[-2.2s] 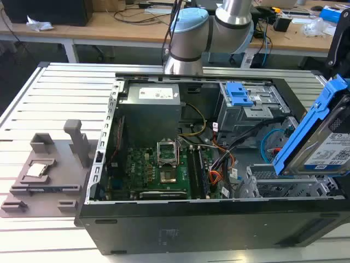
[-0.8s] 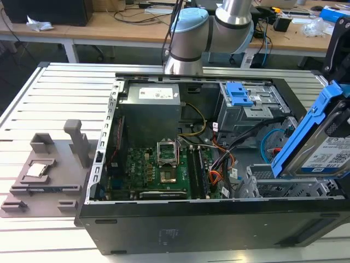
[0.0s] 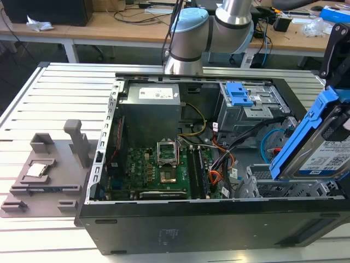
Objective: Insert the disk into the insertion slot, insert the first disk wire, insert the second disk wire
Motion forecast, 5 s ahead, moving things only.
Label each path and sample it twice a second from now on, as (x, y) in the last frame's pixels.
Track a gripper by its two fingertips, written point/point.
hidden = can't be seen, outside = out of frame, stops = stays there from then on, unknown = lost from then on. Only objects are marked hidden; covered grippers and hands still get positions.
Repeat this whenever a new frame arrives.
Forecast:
hard drive in blue caddy: (330, 139) (328, 141) (327, 143) (325, 145) (322, 146) (319, 146) (316, 146) (313, 145) (309, 144) (306, 143) (304, 144)
gripper: (319, 119)/(330, 136) (317, 122)/(328, 138) (316, 124)/(326, 140) (314, 126)/(324, 143) (312, 128)/(323, 145) (310, 131)/(320, 147) (303, 127)/(312, 143) (298, 122)/(307, 138) (294, 122)/(303, 137) (293, 125)/(301, 140) (290, 129)/(298, 144)

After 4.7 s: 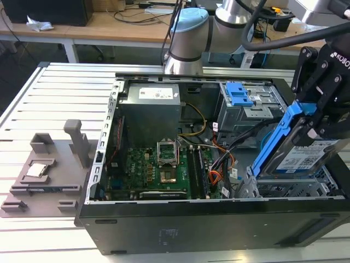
hard drive in blue caddy: (305, 142) (304, 145) (302, 147) (300, 149) (299, 151) (297, 153) (296, 155) (294, 157) (287, 168) (279, 178) (277, 180)
gripper: (292, 127)/(299, 142) (290, 130)/(297, 145) (288, 132)/(295, 147) (287, 134)/(294, 149) (286, 136)/(293, 151) (284, 138)/(291, 153) (283, 141)/(289, 155) (281, 143)/(288, 157) (281, 141)/(289, 159) (281, 141)/(289, 159) (283, 147)/(286, 153)

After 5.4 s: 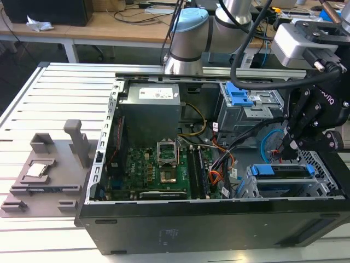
gripper: (284, 150)/(285, 150) (284, 150)/(285, 150) (284, 150)/(285, 150) (289, 149)/(289, 149) (293, 148)/(293, 149) (293, 150)/(293, 150) (295, 151)/(296, 151) (296, 151)/(296, 151) (296, 151)/(296, 151) (295, 149)/(297, 153) (293, 143)/(299, 156)

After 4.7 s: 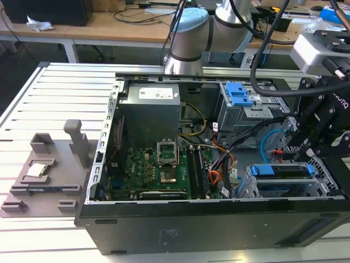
gripper: (293, 144)/(300, 158) (292, 141)/(298, 154) (290, 143)/(296, 156) (289, 144)/(296, 157) (288, 146)/(294, 159) (287, 146)/(293, 160) (286, 147)/(292, 160) (286, 147)/(292, 160) (286, 147)/(292, 160) (288, 151)/(290, 156) (288, 152)/(290, 155)

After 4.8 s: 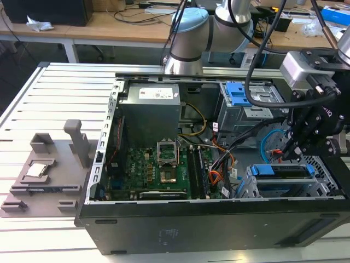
red and orange power cable: (277, 154) (277, 154) (278, 156) (281, 159) (282, 162) (283, 164) (285, 165) (288, 165) stops
gripper: (288, 152)/(290, 155) (288, 152)/(290, 155) (289, 153)/(290, 156) (293, 160)/(294, 164) (296, 167)/(297, 170) (297, 170)/(299, 174) (300, 171)/(301, 175) (304, 171)/(306, 175) (308, 171)/(310, 175) (307, 172)/(309, 176) (298, 162)/(300, 166)

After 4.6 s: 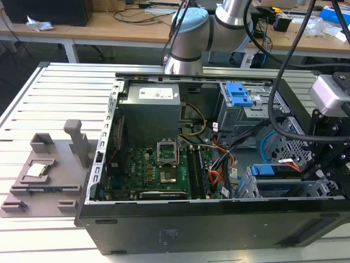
red and orange power cable: (291, 166) (289, 164) (286, 162) (284, 159) (281, 157) stops
gripper: (307, 172)/(308, 175) (296, 160)/(298, 163) (294, 159)/(295, 162) (294, 159)/(295, 162) (293, 160)/(295, 163) (293, 161)/(295, 164) (293, 162)/(295, 165) (293, 163)/(294, 166) (292, 161)/(295, 168) (295, 157)/(298, 164) (300, 151)/(303, 158)

